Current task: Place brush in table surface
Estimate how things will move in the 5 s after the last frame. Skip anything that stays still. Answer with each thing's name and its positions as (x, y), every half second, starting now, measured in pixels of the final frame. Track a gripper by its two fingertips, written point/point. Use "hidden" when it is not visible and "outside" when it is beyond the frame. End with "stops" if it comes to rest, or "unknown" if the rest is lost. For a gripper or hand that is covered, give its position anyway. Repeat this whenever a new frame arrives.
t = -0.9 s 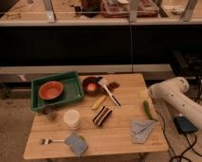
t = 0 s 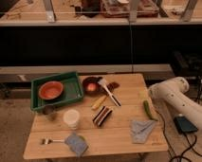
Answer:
robot's right gripper: (158, 90)/(140, 95) (158, 90)/(140, 95) (158, 90)/(140, 95) (149, 92)/(132, 99) (129, 95)/(114, 105) (109, 95)/(96, 109) (103, 92)/(90, 106) (104, 92)/(91, 106) (110, 86)/(97, 98) (113, 85)/(100, 96) (116, 85)/(102, 96)

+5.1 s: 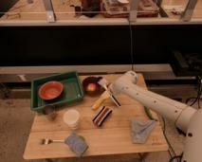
white and black dish brush: (109, 91) (109, 91) (109, 91) (108, 91) (107, 90) (107, 87) (112, 87) (121, 95) (123, 105) (122, 108) (120, 109)
robot's right gripper: (116, 86)/(103, 97) (114, 91)/(103, 99) (113, 93)/(105, 99) (110, 95)/(108, 96) (109, 93)/(106, 95) (108, 90)/(106, 92) (113, 89)/(111, 91) (121, 97)/(118, 98) (125, 105)/(120, 106) (128, 105)/(112, 108) (130, 105)/(111, 108)

